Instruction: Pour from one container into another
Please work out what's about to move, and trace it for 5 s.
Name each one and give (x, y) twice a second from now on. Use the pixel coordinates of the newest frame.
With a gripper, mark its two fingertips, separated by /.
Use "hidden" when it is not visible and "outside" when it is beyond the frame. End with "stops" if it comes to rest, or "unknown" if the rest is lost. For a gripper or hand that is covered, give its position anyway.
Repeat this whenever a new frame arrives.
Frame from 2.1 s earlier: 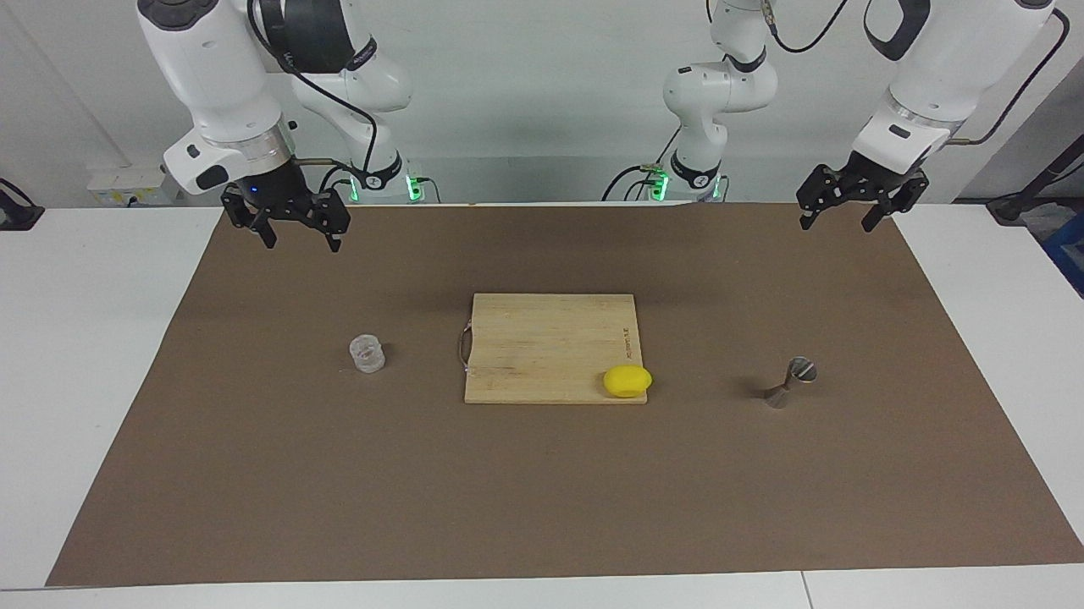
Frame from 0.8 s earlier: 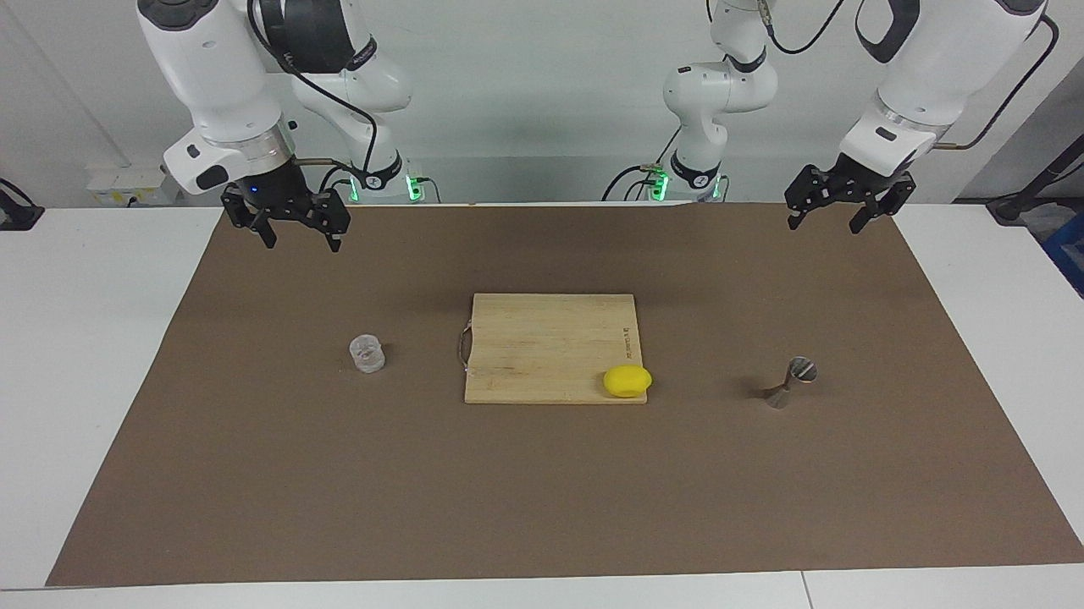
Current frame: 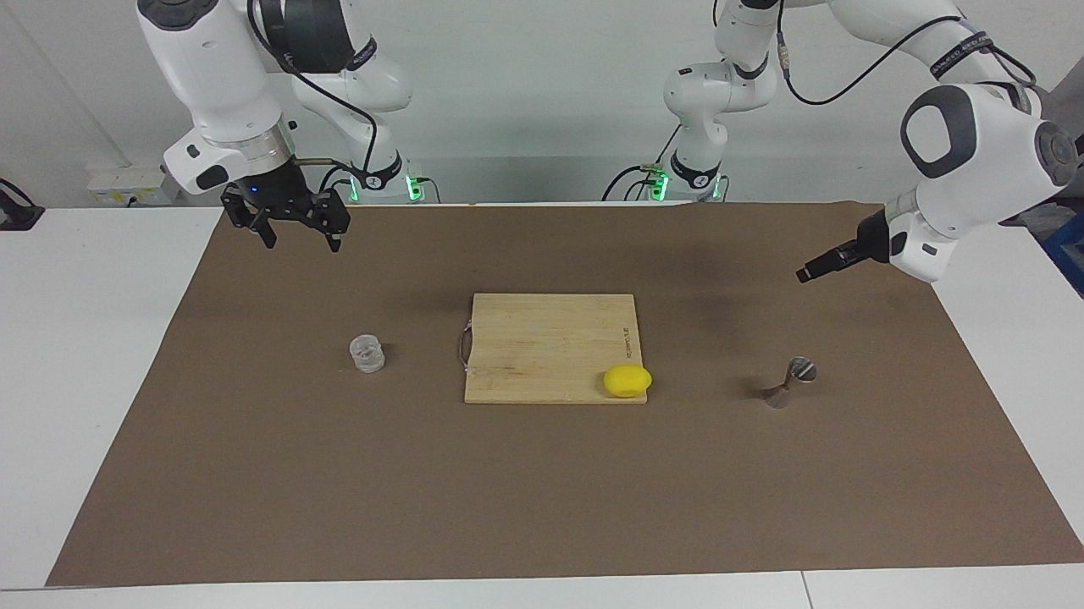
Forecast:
metal jigger: (791, 382) (791, 382) (791, 382) (791, 382) (791, 382) (791, 382) (791, 383) (792, 384) (772, 384) (707, 375) (606, 358)
robot's left gripper: (811, 288)/(835, 266) (829, 326)/(810, 290) (852, 349)/(810, 313) (843, 376)/(800, 341) (829, 385)/(788, 353) (825, 385)/(789, 357) (823, 385)/(790, 360) (818, 383)/(794, 366) (811, 383)/(788, 364) (700, 370)/(681, 345) (597, 353)/(582, 329)

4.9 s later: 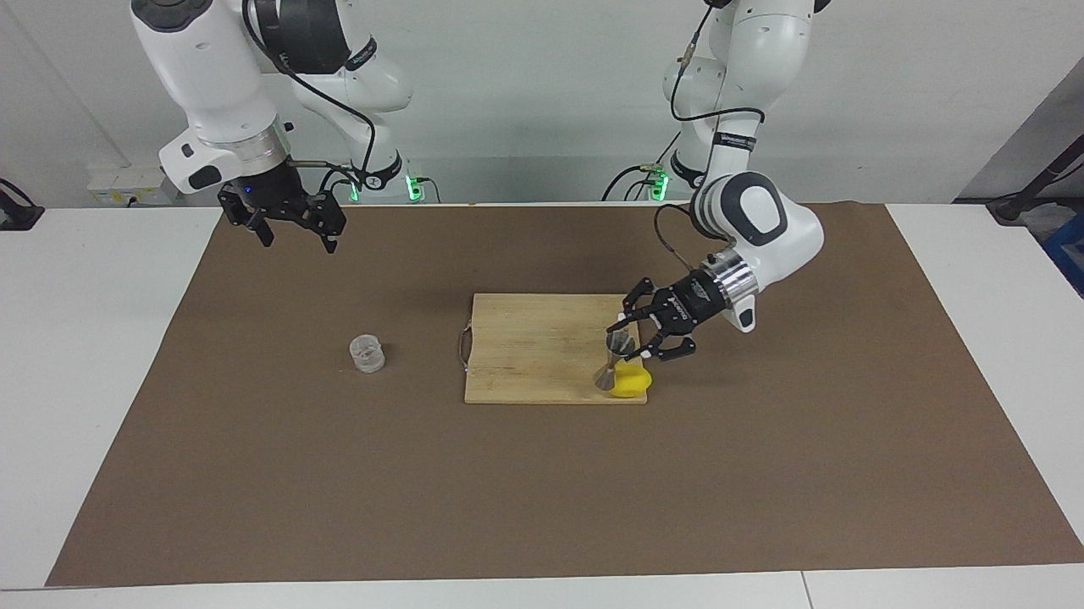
metal jigger: (613, 360) (554, 343) (521, 347) (504, 351) stops
small clear cup: (366, 354) (366, 354) (366, 354) (366, 354) (366, 354) (366, 354) (366, 354) (369, 355) (389, 358) (429, 359) (467, 345)
robot's left gripper: (607, 356)/(591, 332) (550, 340)/(535, 317) (527, 351)/(512, 329) (509, 350)/(494, 329) (510, 352)/(494, 331) (522, 358)/(496, 326) (529, 357)/(497, 319) (569, 346)/(532, 308) (675, 369)/(636, 342) (770, 372)/(737, 348) (773, 340)/(787, 318)
robot's right gripper: (273, 241)/(330, 250) (303, 238)/(341, 262) (317, 242)/(336, 276) (312, 292)/(322, 330) (330, 330)/(335, 368) (354, 340)/(359, 378) (363, 341)/(367, 377) (368, 351)/(369, 372) (395, 352)/(392, 377) (443, 351)/(441, 376) (456, 342)/(458, 365)

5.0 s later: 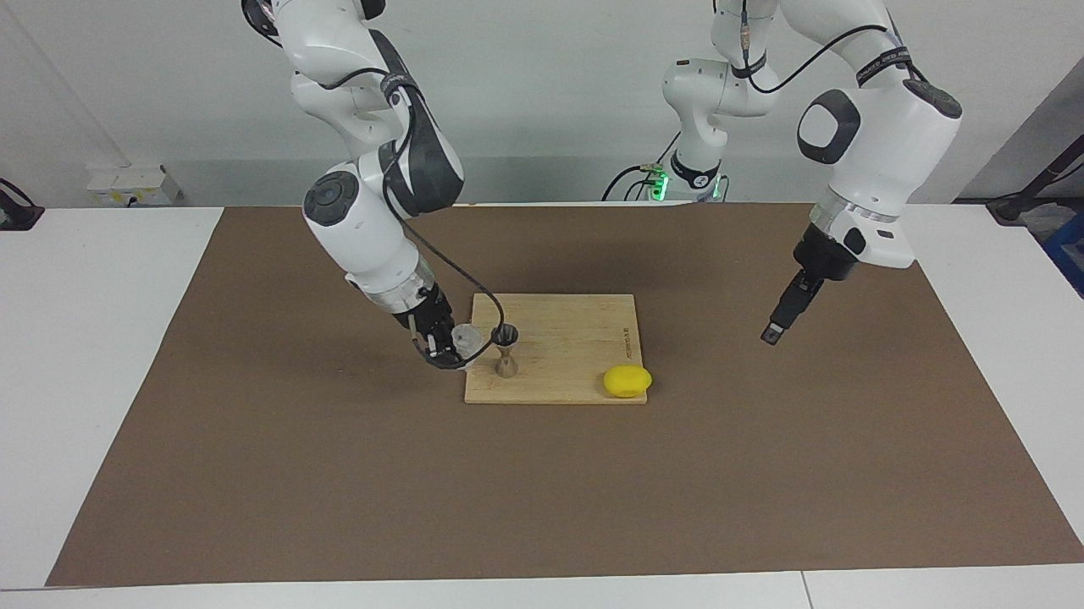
robot's left gripper: (773, 339)/(788, 317) (786, 283)/(833, 276) (799, 241)/(851, 239) (799, 229)/(853, 229) (808, 218)/(864, 216) (812, 216)/(868, 214) (807, 216)/(863, 215) stops
robot's right gripper: (456, 342)/(459, 365) (462, 335)/(469, 356) (465, 333)/(476, 353) (467, 332)/(481, 351) (468, 332)/(484, 350) (461, 335)/(478, 353) (462, 336)/(479, 354) (465, 335)/(482, 352) (472, 332)/(488, 349) (465, 334)/(476, 353) (444, 340)/(449, 362)

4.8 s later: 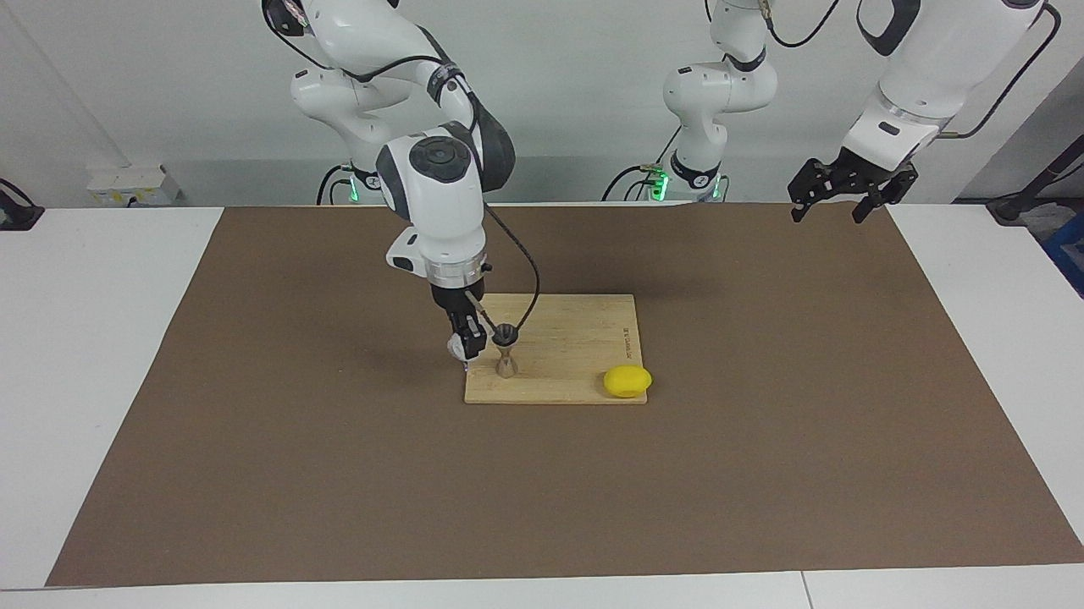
small clear cup: (468, 342) (424, 352) (387, 359) (371, 362) stops
robot's right gripper: (457, 336)/(465, 357) (417, 347)/(419, 370) (388, 354)/(386, 377) (370, 359)/(368, 381) (366, 356)/(362, 379) (349, 342)/(339, 383) (328, 324)/(338, 357) (324, 316)/(370, 329) (276, 263)/(334, 269) (263, 234)/(324, 239) (264, 231)/(325, 235)

